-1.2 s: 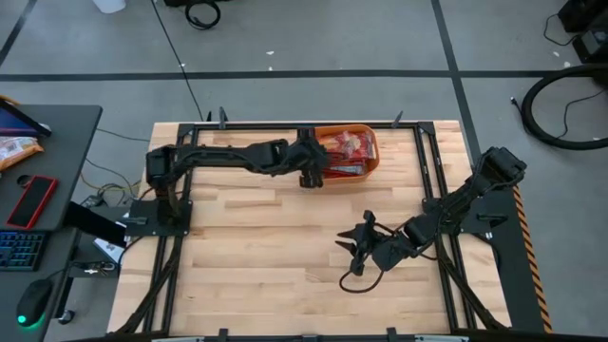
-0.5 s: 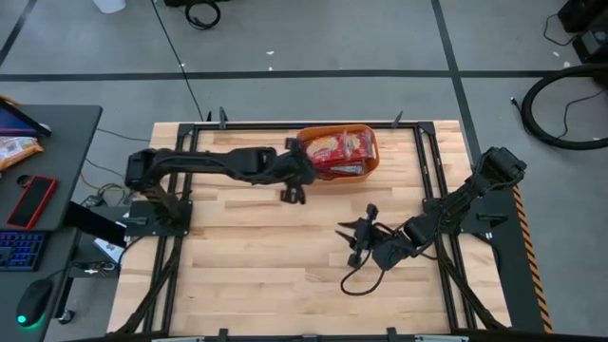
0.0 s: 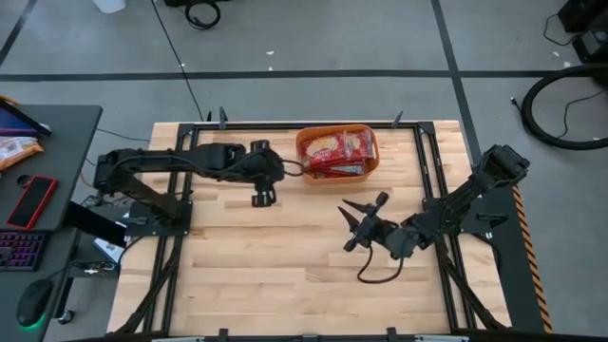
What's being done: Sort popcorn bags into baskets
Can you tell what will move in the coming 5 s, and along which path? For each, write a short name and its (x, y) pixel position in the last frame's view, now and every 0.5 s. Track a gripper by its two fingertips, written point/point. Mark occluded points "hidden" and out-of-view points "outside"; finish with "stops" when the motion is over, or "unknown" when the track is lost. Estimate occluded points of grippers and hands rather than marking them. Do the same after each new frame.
robot's left gripper: (277, 171)/(278, 179) (258, 174)/(260, 182) (237, 168)/(240, 175) (234, 171)/(236, 177) (237, 182)/(238, 188) (240, 193)/(240, 200) (241, 198)/(241, 206) stops
robot's right gripper: (339, 205)/(344, 198) (345, 186)/(348, 179) (379, 160)/(383, 154) (390, 153)/(394, 149) (398, 170)/(400, 164) (404, 183)/(404, 176) (403, 196)/(403, 189) stops

